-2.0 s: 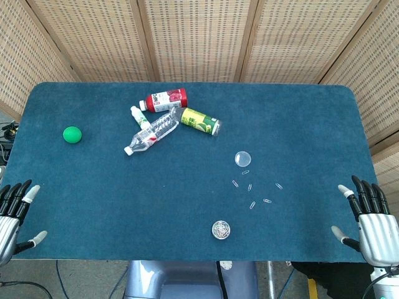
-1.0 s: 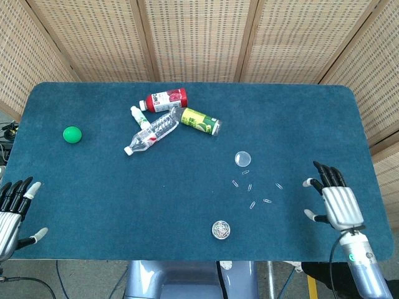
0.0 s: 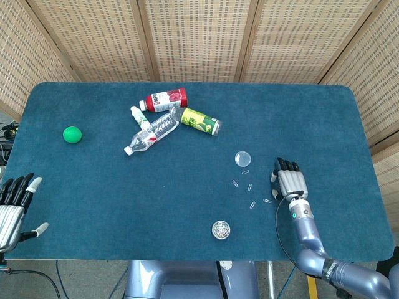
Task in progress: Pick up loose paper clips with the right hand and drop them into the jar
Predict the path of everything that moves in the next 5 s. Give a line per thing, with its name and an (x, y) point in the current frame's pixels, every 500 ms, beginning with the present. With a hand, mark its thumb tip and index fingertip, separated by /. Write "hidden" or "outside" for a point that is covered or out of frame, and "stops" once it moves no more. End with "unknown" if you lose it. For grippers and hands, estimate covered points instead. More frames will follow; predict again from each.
silver paper clip: (279, 186) (279, 186) (279, 186) (278, 186) (274, 188) (258, 193) (231, 216) (220, 228) stops
right robot hand: (273, 191)/(272, 181) (278, 190)/(278, 182) (279, 190)/(279, 183) (279, 189)/(278, 184) (275, 189)/(275, 186) (260, 194)/(259, 192) (233, 217)/(232, 215) (221, 229)/(220, 227) (223, 231)/(220, 227) (230, 223)/(225, 215) (253, 208)/(248, 200)

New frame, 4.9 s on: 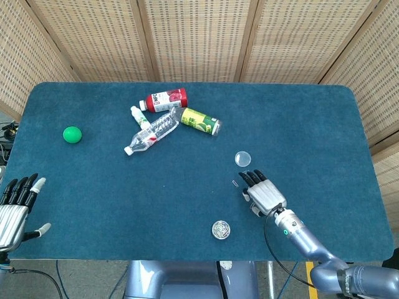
silver paper clip: (252, 205) (252, 205) (252, 205) (252, 206) (252, 206) (253, 207) (241, 209) (224, 223) (223, 230) stops
right robot hand: (253, 208)/(248, 200) (254, 209)/(249, 202) (254, 208)/(249, 202) (254, 207)/(251, 203) (254, 208)/(252, 205) (254, 208)/(253, 205) (242, 210)/(242, 208) (226, 223)/(225, 221) (225, 230)/(223, 228) (223, 231)/(222, 228) (222, 232)/(219, 228)

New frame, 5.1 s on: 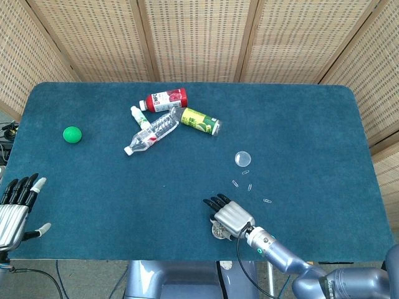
silver paper clip: (267, 201) (267, 201) hidden (267, 201) (267, 201) (267, 201) (267, 201) (267, 202) (263, 201) (248, 208) (229, 222)
right robot hand: (222, 232)/(219, 227) (231, 213)/(225, 206) (265, 198)/(262, 189) (268, 202)/(266, 194) (272, 203)/(269, 196) (271, 204)/(269, 198) (270, 203)/(268, 199) (268, 203)/(268, 200) (264, 202)/(264, 199) (249, 209)/(248, 206) (231, 222)/(229, 219)

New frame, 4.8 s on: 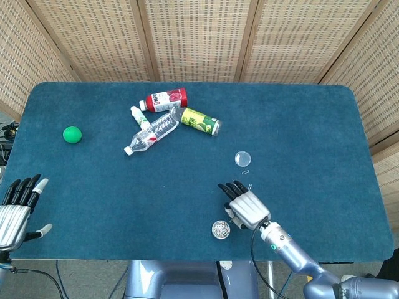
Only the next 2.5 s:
silver paper clip: (232, 219) (226, 227) (222, 231) stops
right robot hand: (234, 219)/(232, 216) (227, 227)/(225, 224) (223, 232)/(221, 229) (222, 231)/(219, 228) (243, 217)/(233, 194) (288, 210)/(281, 172)

